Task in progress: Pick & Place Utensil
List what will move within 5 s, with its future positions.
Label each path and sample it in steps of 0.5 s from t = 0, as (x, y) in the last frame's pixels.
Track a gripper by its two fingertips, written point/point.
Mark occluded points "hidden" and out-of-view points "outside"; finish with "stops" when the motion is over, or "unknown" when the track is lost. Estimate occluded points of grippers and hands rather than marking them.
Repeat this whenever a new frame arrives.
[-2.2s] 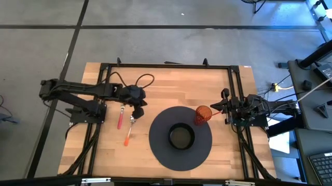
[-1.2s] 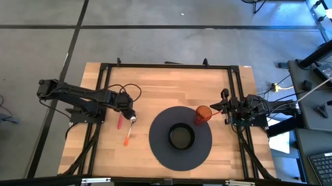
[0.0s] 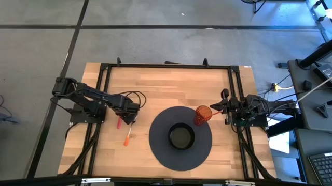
fork with pink handle: (121, 116) (121, 117) hidden hidden hidden (171, 117) (174, 119) (175, 122) (176, 128) (176, 133) (176, 133)
robot's left gripper: (120, 112)/(123, 115) (122, 113)/(123, 114) (125, 108)/(126, 109) (134, 105)/(135, 106) (160, 111)/(160, 112) (175, 117)/(174, 118) (175, 120)/(174, 120) (176, 124)/(175, 124) (177, 124)/(175, 124) (173, 118)/(170, 119) (144, 110)/(144, 112)

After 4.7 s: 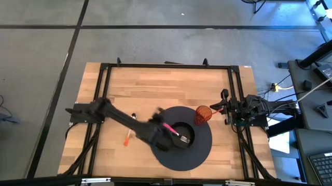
spoon with orange handle: (130, 130) (130, 130) (130, 130) (130, 130) (130, 130) (129, 129) (129, 125) hidden hidden (169, 118) (183, 120)
robot's left gripper: (160, 114)/(158, 117) (136, 113)/(136, 113) (130, 124)/(131, 125) (129, 124)/(133, 127) (129, 124)/(133, 128) (129, 124)/(131, 127) (131, 125)/(131, 125) (140, 121)/(140, 121) (150, 119)/(150, 119) (172, 121)/(172, 121) (185, 124)/(185, 124)

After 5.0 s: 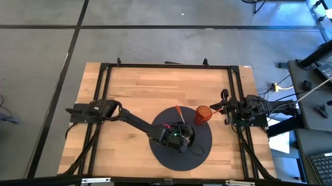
fork with pink handle: (176, 133) (174, 132) (176, 131) (181, 129) stops
spoon with orange handle: (183, 120) (184, 121) (185, 122) (188, 129) (188, 132) stops
robot's left gripper: (185, 124)/(185, 124) (186, 124)/(186, 124) (187, 126)/(186, 126) (189, 128)/(186, 128) (183, 120)/(181, 121) (152, 106)/(152, 106) (135, 96)/(135, 96) (134, 98)/(134, 98) (130, 98)/(130, 98) (131, 102)/(131, 102) (131, 101)/(131, 101)

